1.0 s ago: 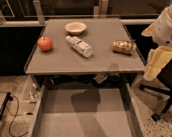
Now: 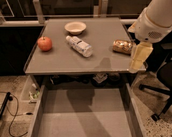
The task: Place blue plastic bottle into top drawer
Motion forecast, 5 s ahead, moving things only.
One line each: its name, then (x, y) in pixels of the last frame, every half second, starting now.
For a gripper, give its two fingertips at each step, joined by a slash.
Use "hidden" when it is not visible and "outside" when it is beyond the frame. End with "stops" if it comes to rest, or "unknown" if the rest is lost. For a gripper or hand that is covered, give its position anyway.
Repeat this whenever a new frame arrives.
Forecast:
robot gripper with yellow fingers: (133, 71)/(128, 30) (124, 67)/(121, 29) (116, 63)/(114, 28) (104, 55)/(108, 24) (93, 47)/(101, 21) (88, 49)/(97, 24) (77, 52)/(88, 31) (73, 52)/(86, 34) (71, 53)/(85, 36) (71, 53)/(84, 38) (71, 53)/(83, 40)

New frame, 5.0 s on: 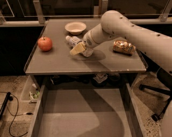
clear plastic bottle with blue-white label: (80, 47) (80, 47) (80, 47) (80, 49) (80, 53) (99, 65) (114, 75) (119, 81) (111, 86) (98, 99) (92, 106)
robot gripper with yellow fingers: (71, 53)/(83, 40) (73, 51)/(81, 42) (74, 50)/(80, 43) (76, 52)/(82, 44) (78, 57)/(85, 46) (98, 72)/(102, 58) (114, 82)/(117, 67) (119, 89)/(121, 73) (112, 94)/(113, 78) (100, 107)/(101, 91) (93, 115)/(95, 99)

